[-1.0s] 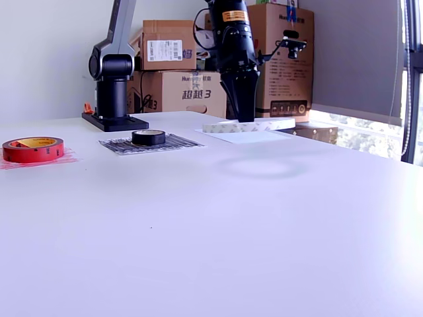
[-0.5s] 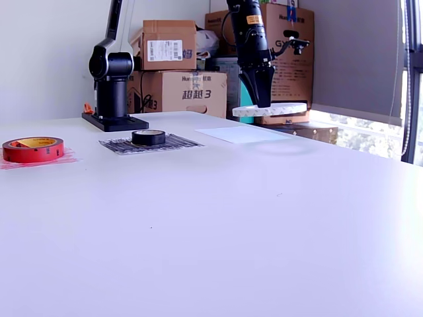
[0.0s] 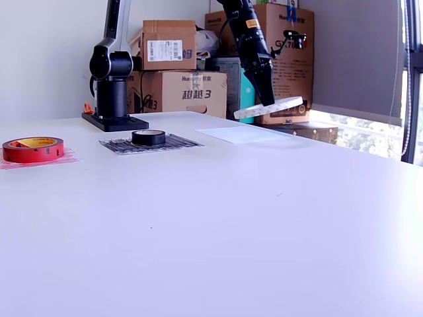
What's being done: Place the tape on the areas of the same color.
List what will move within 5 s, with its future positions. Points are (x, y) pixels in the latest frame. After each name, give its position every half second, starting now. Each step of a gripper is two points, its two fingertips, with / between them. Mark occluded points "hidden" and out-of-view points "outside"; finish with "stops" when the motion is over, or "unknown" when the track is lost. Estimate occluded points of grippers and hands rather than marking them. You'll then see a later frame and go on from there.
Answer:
white tape roll: (268, 108) (257, 106) (249, 115) (248, 120) (247, 120) (243, 122) (245, 122) (247, 120) (245, 121) (241, 126) (241, 133)
black robot gripper: (268, 106)/(270, 106) (261, 102)/(266, 102) (256, 110)/(262, 108) (254, 115)/(260, 113) (253, 116)/(260, 114) (249, 118)/(256, 116) (250, 118)/(257, 116) (252, 116)/(259, 114) (251, 117)/(258, 115) (248, 119)/(255, 116) (256, 111)/(263, 107)

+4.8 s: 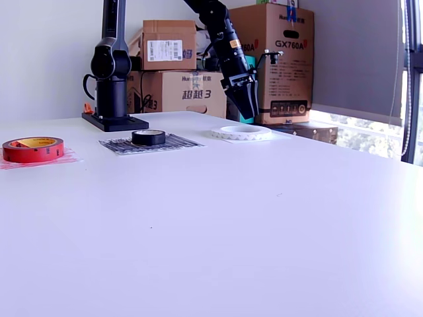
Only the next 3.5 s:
black robot gripper: (249, 118)/(256, 115) (268, 100)/(274, 96) outside outside outside (113, 0)/(159, 21) (110, 1)/(158, 37) (113, 8)/(160, 49)

